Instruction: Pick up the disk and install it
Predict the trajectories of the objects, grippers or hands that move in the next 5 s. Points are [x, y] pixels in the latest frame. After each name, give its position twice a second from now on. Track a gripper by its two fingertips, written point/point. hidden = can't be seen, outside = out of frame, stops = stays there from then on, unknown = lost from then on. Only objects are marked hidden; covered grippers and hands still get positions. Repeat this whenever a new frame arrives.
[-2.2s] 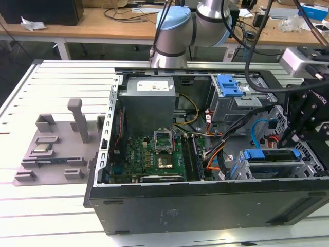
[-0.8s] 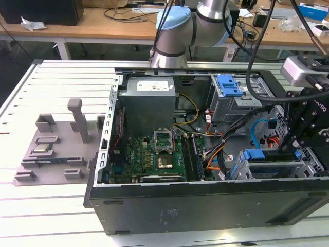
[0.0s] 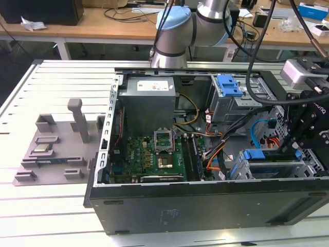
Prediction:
gripper: [281, 149]/[283, 152] [281, 149]/[283, 153] [283, 144]/[286, 150] [288, 136]/[288, 137] [295, 126]/[295, 126] [295, 126]/[295, 126] [294, 126]/[295, 127] [288, 121]/[294, 129] [265, 121]/[269, 128] [264, 121]/[268, 128] [266, 125]/[268, 127]

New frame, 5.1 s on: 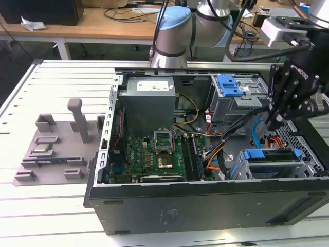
blue SATA cable: [260, 131] [261, 135] [262, 137] stops
gripper: [267, 126]/[269, 129] [272, 138]/[273, 141] [271, 144]/[272, 146] [269, 146]/[271, 149] [269, 147]/[271, 150] [269, 147]/[271, 150] [269, 149]/[270, 151] [268, 149]/[270, 152] [268, 149]/[270, 152] [270, 144]/[274, 150] [278, 138]/[278, 138]

